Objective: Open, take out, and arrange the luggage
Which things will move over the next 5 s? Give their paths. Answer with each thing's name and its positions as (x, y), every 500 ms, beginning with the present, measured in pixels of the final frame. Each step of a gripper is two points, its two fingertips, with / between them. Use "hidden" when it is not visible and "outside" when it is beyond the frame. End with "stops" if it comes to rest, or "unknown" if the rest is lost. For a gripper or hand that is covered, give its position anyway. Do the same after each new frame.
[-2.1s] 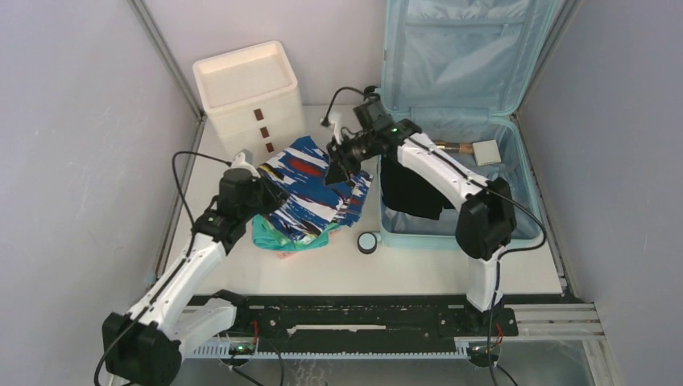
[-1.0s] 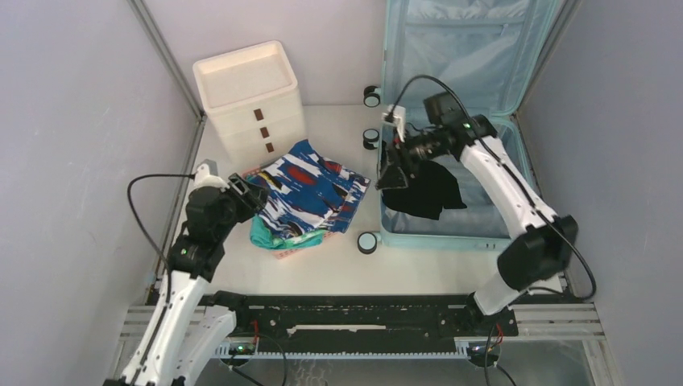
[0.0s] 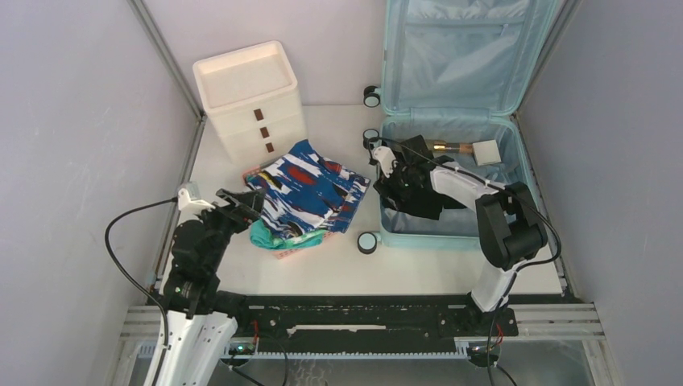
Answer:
black garment: (420, 186) (422, 185) (422, 184) (422, 183) (423, 187) (423, 185) (422, 180) (396, 170) (351, 176) (326, 188) (320, 190)
robot's left gripper: (246, 200)/(263, 189) (249, 200)/(266, 189) (253, 200)/(269, 189) (255, 198)/(270, 187) (255, 199)/(270, 187) (255, 199)/(270, 188) (255, 201)/(271, 189) (243, 204)/(262, 192) (233, 216)/(254, 203) (227, 223)/(248, 208) (240, 210)/(259, 198)
robot's right gripper: (384, 204)/(394, 188) (401, 184)/(401, 184) (410, 186)/(410, 186) (386, 189)/(391, 184) (380, 185)/(391, 173) (385, 178)/(385, 178) (406, 167)/(406, 167) (393, 141)/(393, 141) (327, 146)/(327, 146) (273, 177)/(274, 177) (290, 171)/(296, 152)

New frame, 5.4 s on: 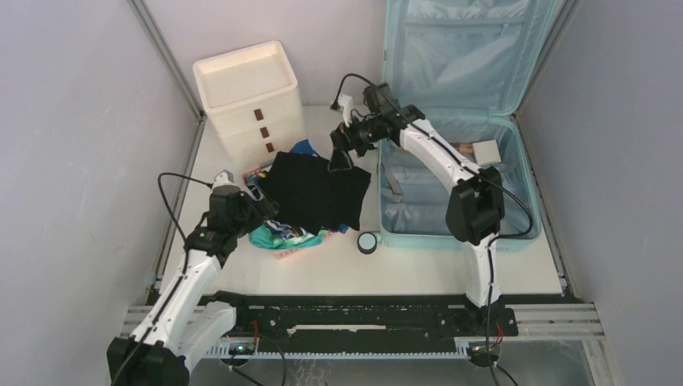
blue patterned garment: (303, 192) (304, 199) (305, 206) (307, 211) (318, 213) stops
black garment: (315, 192) (318, 199) (321, 207) (324, 212) (332, 213) (332, 213) (332, 213) (331, 213) (329, 213) stops
teal garment: (288, 224) (288, 230) (287, 235) (289, 240) (299, 245) stops
pink basket: (292, 206) (295, 210) (298, 214) (302, 217) (309, 222) stops
robot's left gripper: (254, 219)/(275, 204) (254, 216)/(272, 201) (263, 216)/(280, 202) (269, 225)/(284, 210) (268, 235)/(285, 218) (258, 231)/(274, 218) (272, 224)/(285, 216) (263, 206)/(282, 202) (274, 207)/(287, 209) (281, 208)/(281, 208) (272, 197)/(272, 197)
robot's right gripper: (329, 169)/(340, 154) (335, 189)/(337, 186) (342, 201)/(344, 200) (341, 200)/(343, 200) (350, 195)/(361, 187) (341, 215)/(343, 192) (332, 220)/(335, 199) (338, 221)/(342, 202) (343, 217)/(349, 200) (346, 214)/(351, 197) (350, 209)/(357, 192)

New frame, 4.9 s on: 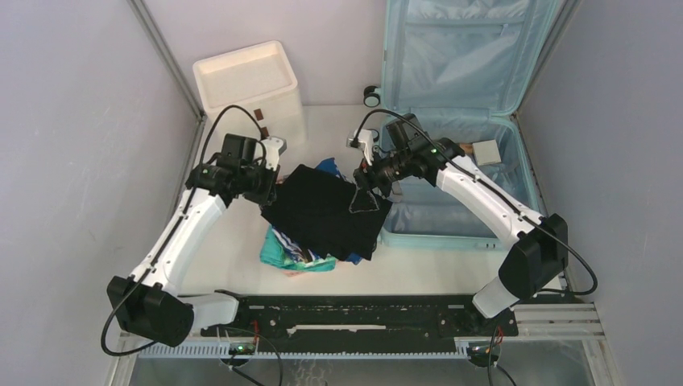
robot's left gripper: (273, 197)/(273, 197) (266, 189)/(266, 189) (229, 151)/(261, 149) (240, 133)/(260, 125) (245, 130)/(262, 122) (255, 119)/(265, 113) (256, 116)/(260, 114) (258, 115)/(258, 115) (264, 142)/(264, 142) (252, 148)/(273, 140) (236, 158)/(259, 150)
robot's right gripper: (350, 209)/(357, 192) (351, 209)/(358, 191) (367, 197)/(374, 179) (385, 180)/(394, 165) (387, 178)/(396, 164) (391, 174)/(400, 162) (390, 174)/(399, 162) (391, 174)/(400, 162) (401, 168)/(411, 157) (420, 155)/(433, 140) (426, 156)/(436, 139)

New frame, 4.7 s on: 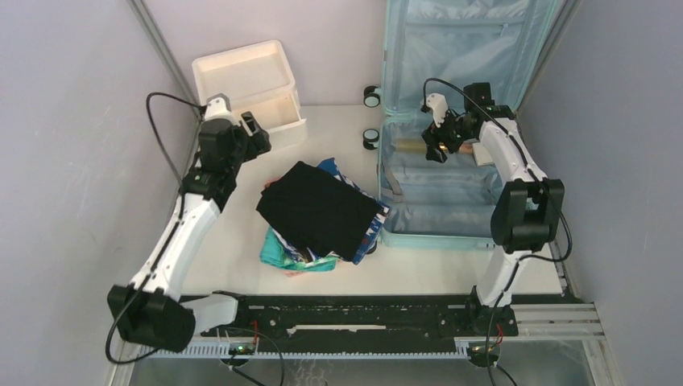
frosted bottle with gold cap: (420, 146) (420, 146) (420, 146) (420, 146) (422, 149) (426, 157) (430, 164) (429, 170) (426, 174) (423, 179) (433, 159)
robot's left gripper: (244, 142)/(266, 134) (232, 179)/(255, 171) (233, 191)/(255, 181) (237, 192)/(258, 181) (252, 172)/(269, 163) (278, 156)/(289, 148) (323, 159)/(331, 152) (339, 159)/(347, 151) (338, 158)/(346, 150) (338, 158)/(346, 149) (349, 160)/(358, 151)
robot's right gripper: (428, 157)/(439, 141) (422, 156)/(430, 139) (424, 154)/(430, 138) (425, 153)/(428, 142) (426, 160)/(429, 150) (431, 164)/(438, 158) (434, 164)/(441, 163) (429, 188)/(436, 184) (426, 189)/(434, 184) (421, 193)/(429, 189) (438, 171)/(445, 170)

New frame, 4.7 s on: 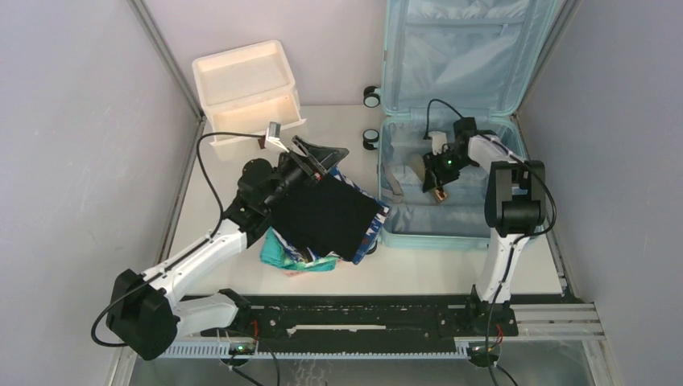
frosted bottle with gold cap: (429, 178) (437, 142) (405, 142) (390, 148) (388, 146) (384, 147) (340, 154) (265, 143) (252, 118) (254, 113) (257, 115)
robot's left gripper: (339, 159)/(347, 150) (362, 156)/(372, 148) (382, 145)/(393, 138) (386, 139)/(392, 135) (385, 137)/(391, 134) (379, 136)/(384, 133) (336, 144)/(340, 140) (252, 142)/(253, 131) (240, 123)/(236, 109) (244, 122)/(240, 108) (245, 115)/(237, 93)
robot's right gripper: (426, 189)/(434, 186) (429, 154)/(435, 153) (401, 155)/(402, 154) (385, 163)/(386, 161) (382, 162)/(383, 160) (375, 166)/(376, 163) (381, 161)/(383, 154) (391, 163)/(395, 156) (395, 166)/(400, 159) (404, 162)/(409, 155) (408, 159)/(413, 153)

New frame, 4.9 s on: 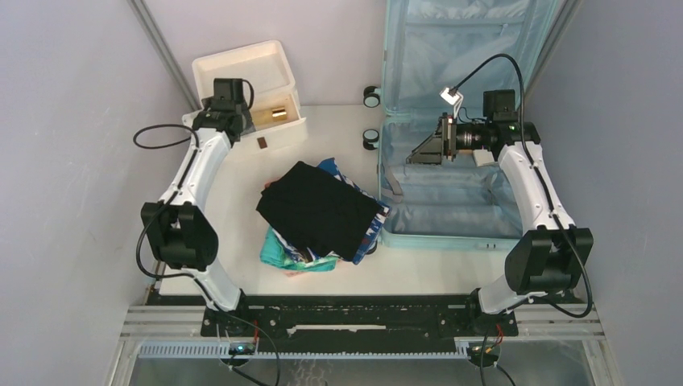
white drawer cabinet: (250, 100) (250, 100) (250, 100) (250, 100) (249, 99) (246, 97) (243, 95) (242, 95) (237, 92) stops
frosted bottle with gold cap: (257, 115) (259, 114) (261, 122) (261, 129) (259, 131) (252, 127) (246, 122) (245, 117) (236, 112) stops
robot's left gripper: (246, 119)/(238, 98) (243, 105)/(238, 84) (249, 141)/(249, 141) (250, 166)/(250, 166) (257, 156)/(257, 156) (260, 150)/(260, 150) (266, 142)/(266, 142) (256, 147)/(256, 147) (260, 137)/(260, 137) (232, 144)/(232, 144) (222, 133)/(222, 133)
robot's right gripper: (408, 159)/(413, 153) (413, 156)/(418, 151) (413, 159)/(420, 153) (414, 160)/(422, 153) (417, 159)/(425, 153) (418, 158)/(426, 153) (419, 158)/(427, 153) stops

